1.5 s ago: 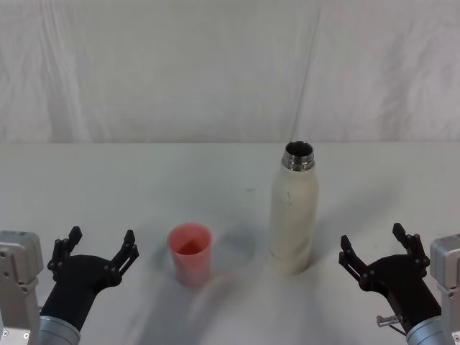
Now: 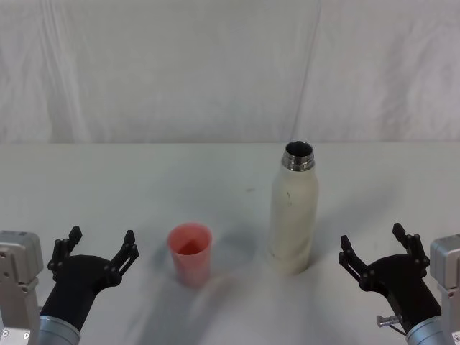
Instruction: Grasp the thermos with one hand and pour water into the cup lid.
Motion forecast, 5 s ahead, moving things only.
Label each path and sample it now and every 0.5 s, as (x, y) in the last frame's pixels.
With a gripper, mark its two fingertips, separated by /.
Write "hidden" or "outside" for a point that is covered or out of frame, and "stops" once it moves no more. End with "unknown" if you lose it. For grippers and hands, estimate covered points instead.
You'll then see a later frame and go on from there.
robot's right gripper: (344, 227)/(394, 217) (344, 227)/(394, 217) (344, 227)/(394, 217) (346, 224)/(395, 216) (334, 222)/(380, 209) (295, 236)/(337, 218) (288, 229)/(330, 214) (276, 215)/(317, 199) (270, 207)/(311, 191) (275, 206)/(316, 192) (270, 203)/(310, 188)

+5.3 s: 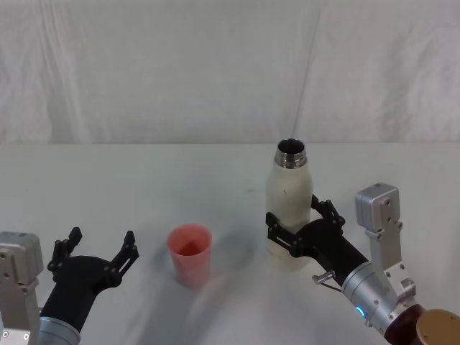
cream thermos bottle: (290, 209) (292, 209) (290, 208) (287, 207) (288, 205) (287, 204) (287, 202) (287, 199) (285, 207) (280, 209) (276, 211)
robot's right gripper: (266, 204)/(305, 188) (269, 208)/(308, 192) (265, 201)/(305, 186) (261, 200)/(300, 185) (262, 200)/(301, 186) (263, 200)/(300, 186) (263, 199)/(300, 185) (262, 200)/(300, 177) (262, 211)/(297, 181) (248, 209)/(278, 174) (254, 221)/(277, 182)

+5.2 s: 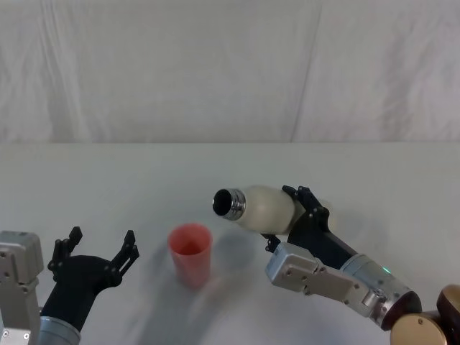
cream thermos bottle: (274, 211) (268, 203) (260, 199) (257, 197) (257, 196) (256, 194) (257, 193) (258, 192) stops
robot's right gripper: (259, 219)/(281, 180) (251, 212)/(272, 173) (246, 205)/(262, 167) (245, 205)/(259, 167) (248, 203)/(259, 166) (244, 202)/(253, 165) (246, 199)/(253, 163) (247, 198)/(254, 162) stops

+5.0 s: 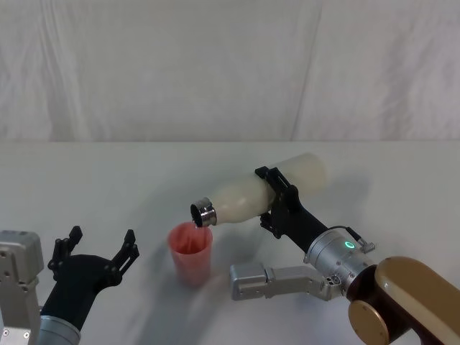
cream thermos bottle: (262, 191) (262, 192) (262, 193) (263, 191) (263, 190) (260, 188) (270, 191) (282, 192) (295, 193) (304, 194) (302, 196)
robot's right gripper: (250, 198)/(254, 164) (250, 199)/(254, 164) (251, 199)/(255, 165) (252, 198)/(255, 164) (252, 197)/(257, 162) (248, 196)/(259, 159) (253, 199)/(276, 161) (264, 197)/(299, 166) (278, 187)/(318, 166) (279, 192)/(319, 175) (278, 194)/(317, 181)

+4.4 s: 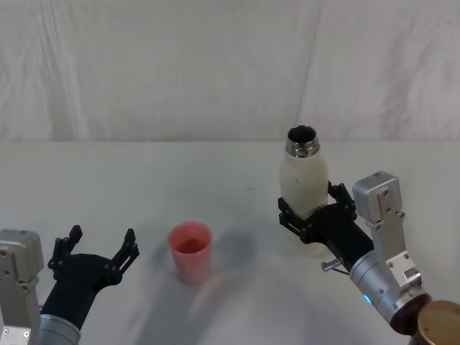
cream thermos bottle: (305, 193) (303, 196) (300, 198) (298, 201) (297, 205) (299, 203) (299, 202) (300, 201) (301, 205) stops
robot's right gripper: (279, 191)/(319, 173) (279, 194)/(318, 181) (275, 194)/(314, 179) (273, 195)/(312, 181) (273, 200)/(311, 186) (274, 198)/(313, 184) (274, 195)/(313, 182) (274, 195)/(313, 182) stops

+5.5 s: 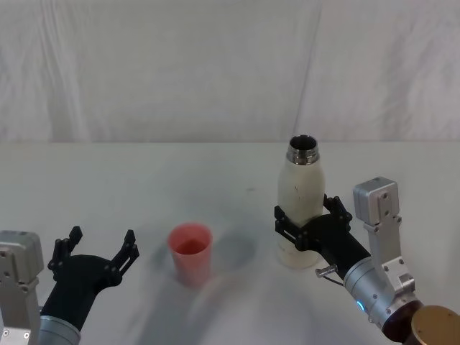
robot's right gripper: (276, 198)/(315, 185) (275, 199)/(316, 184) (275, 199)/(316, 184) (275, 199)/(316, 184) (282, 201)/(323, 187) (285, 206)/(326, 191) (286, 214)/(328, 197) (298, 216)/(340, 201) (315, 225)/(357, 210) (362, 202)/(409, 193) (368, 198)/(415, 192)

